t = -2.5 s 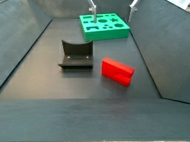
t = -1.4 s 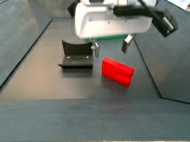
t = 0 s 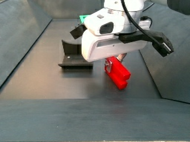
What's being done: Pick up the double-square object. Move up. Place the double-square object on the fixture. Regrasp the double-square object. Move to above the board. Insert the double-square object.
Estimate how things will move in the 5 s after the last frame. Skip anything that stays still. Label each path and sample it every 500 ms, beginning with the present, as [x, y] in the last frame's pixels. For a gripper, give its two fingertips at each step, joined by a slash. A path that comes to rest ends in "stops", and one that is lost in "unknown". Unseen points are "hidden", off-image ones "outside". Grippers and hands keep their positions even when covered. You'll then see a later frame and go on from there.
red double-square object: [118, 72] [116, 69] [117, 62] [119, 52] [121, 38] [116, 23] [96, 13] [82, 11] [75, 13] [75, 16] [76, 19]
gripper: [108, 71]/[117, 68] [107, 69]/[116, 66] [107, 61]/[116, 58] [107, 52]/[117, 49] [109, 37]/[120, 35] [103, 22]/[115, 22] [89, 13]/[100, 14] [77, 11]/[87, 12] [70, 12]/[81, 13] stops

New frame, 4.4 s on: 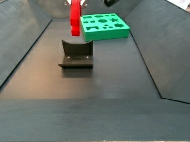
red double-square object: [75, 16] [76, 16] [76, 31] [77, 46] stops
gripper: [70, 14]/[82, 14] [70, 13]/[82, 13] [72, 26]/[82, 26] [71, 43]/[81, 42] [71, 43]/[81, 43] [64, 38]/[86, 37] [60, 20]/[85, 19] [60, 6]/[85, 4] [62, 5]/[87, 2] [62, 6]/[87, 3] [62, 7]/[87, 4]

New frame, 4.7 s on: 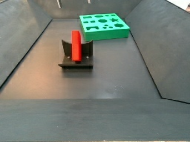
red double-square object: [77, 46] [77, 46] [77, 46] [77, 46] [77, 46] [77, 46] [77, 46] [77, 47] [77, 32] [77, 17] hidden
gripper: [62, 7]/[87, 3] [62, 6]/[88, 3] [62, 4]/[88, 3] [61, 4]/[88, 2] [65, 24]/[90, 23] [67, 41]/[90, 39] [67, 48]/[89, 47] [72, 50]/[85, 49] [74, 41]/[84, 39] [72, 25]/[84, 22] outside

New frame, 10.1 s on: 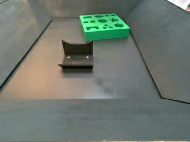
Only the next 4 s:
red double-square object: hidden hidden hidden [94, 3] [92, 6] [90, 8] [89, 12] [87, 12] [91, 12]
gripper: outside outside outside/[98, 1] [96, 3]/[98, 5] [95, 4]/[97, 6] [93, 10]/[94, 12] [92, 12]/[93, 14] [90, 12]/[91, 15] [93, 12]/[95, 14]

